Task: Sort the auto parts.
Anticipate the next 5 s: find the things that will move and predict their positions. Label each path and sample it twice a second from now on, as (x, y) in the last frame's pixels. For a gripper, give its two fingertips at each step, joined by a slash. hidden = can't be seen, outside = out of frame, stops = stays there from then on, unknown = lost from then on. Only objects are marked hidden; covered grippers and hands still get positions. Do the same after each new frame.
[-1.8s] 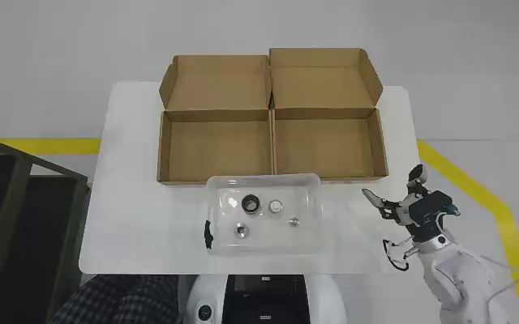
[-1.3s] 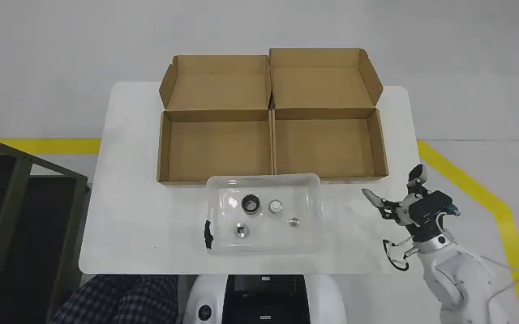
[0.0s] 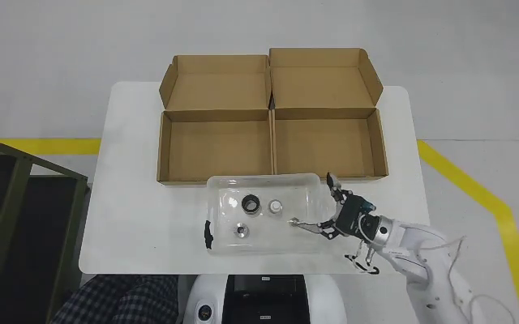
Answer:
white spray bottle: (276, 207) (276, 207) (276, 207) (275, 207) (272, 206) (272, 193) (305, 165) (331, 148) (337, 147) (313, 149) (303, 144)
robot's right gripper: (297, 229)/(322, 177) (270, 241)/(287, 186) (265, 236)/(281, 184) (264, 217)/(270, 197) (263, 214)/(267, 200) (256, 199)/(261, 184) (290, 164)/(298, 146) (329, 153)/(337, 134) (333, 153)/(342, 134) (308, 152)/(316, 137) (288, 142)/(297, 132)

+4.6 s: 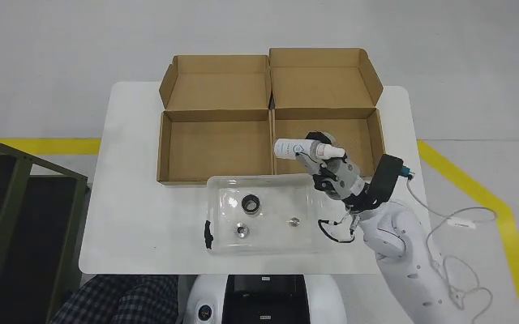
white spray bottle: (307, 150) (302, 143) (297, 136) (294, 137) stops
robot's right gripper: (299, 152)/(307, 138) (289, 138)/(298, 130) (288, 128)/(298, 122) (284, 132)/(294, 127) (277, 139)/(298, 127) (270, 144)/(311, 116) (262, 173)/(296, 129) (263, 235)/(279, 178) (277, 238)/(291, 184) (288, 234)/(299, 187) (291, 237)/(296, 196)

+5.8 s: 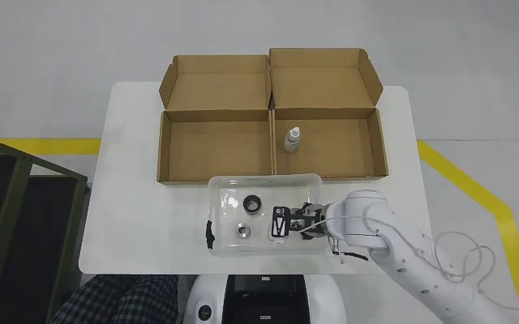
small metal fitting with yellow cap: hidden (268, 194) (288, 174) (325, 165) (342, 167) (338, 159) (327, 145) (319, 141) (317, 144) (313, 145) (311, 144)
robot's right gripper: (291, 226)/(291, 218) (272, 212)/(273, 203) (285, 169)/(289, 160) (330, 173)/(336, 163) (347, 175)/(353, 164) (341, 166)/(347, 157) (324, 146)/(329, 139) (316, 141)/(321, 136) (312, 145)/(317, 141) (308, 146)/(312, 142) (297, 150)/(318, 132)

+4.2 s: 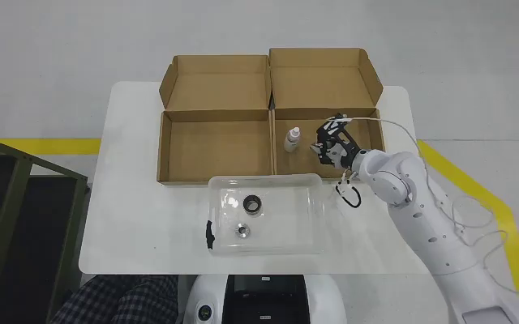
dark metal sleeve: (252, 204) (252, 204) (252, 204) (252, 204) (252, 204) (252, 204) (252, 204) (251, 204) (248, 205) (246, 203) (251, 190)
robot's right gripper: (310, 146)/(315, 142) (302, 148)/(313, 139) (296, 151)/(321, 128) (279, 185)/(304, 141) (255, 230)/(271, 175) (251, 236)/(262, 186) (248, 225)/(258, 182) (243, 223)/(251, 189) (241, 219)/(245, 196) (239, 218)/(243, 194) (240, 205)/(247, 177)

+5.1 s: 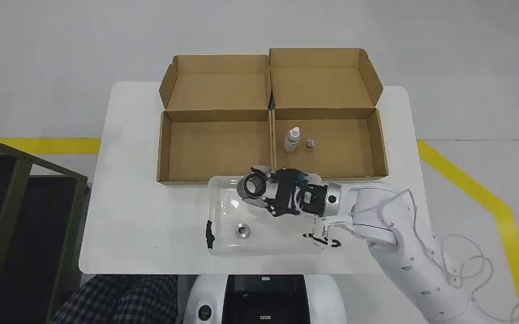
dark metal sleeve: (252, 186) (277, 168) (290, 164) (286, 167) (255, 163) (247, 143) (247, 132) (247, 132) (247, 136) (251, 143) (251, 143)
robot's right gripper: (243, 201)/(251, 172) (266, 184)/(278, 153) (281, 179)/(293, 148) (276, 182)/(287, 152) (245, 176)/(254, 150) (235, 154)/(246, 134) (236, 139)/(249, 122) (237, 139)/(250, 123) (236, 142)/(249, 127) (231, 149)/(251, 123) (219, 173)/(238, 131)

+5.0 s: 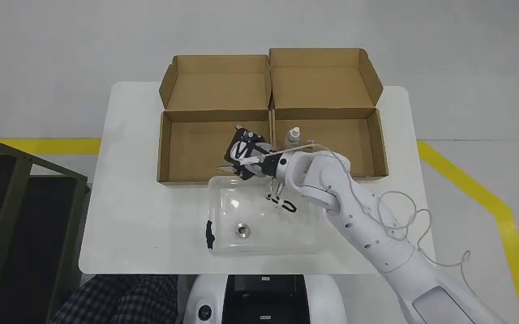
silver metal bushing: (242, 231) hidden hidden hidden hidden hidden hidden (239, 211) (246, 187) (269, 159) (289, 143)
robot's right gripper: (219, 173)/(238, 131) (216, 225)/(226, 176) (233, 242)/(237, 194) (240, 244)/(243, 199) (240, 245)/(242, 204) (238, 239)/(238, 216) (237, 233)/(237, 219) (235, 223)/(236, 209) (235, 200)/(238, 184) (262, 166)/(268, 149) (285, 150)/(292, 133)

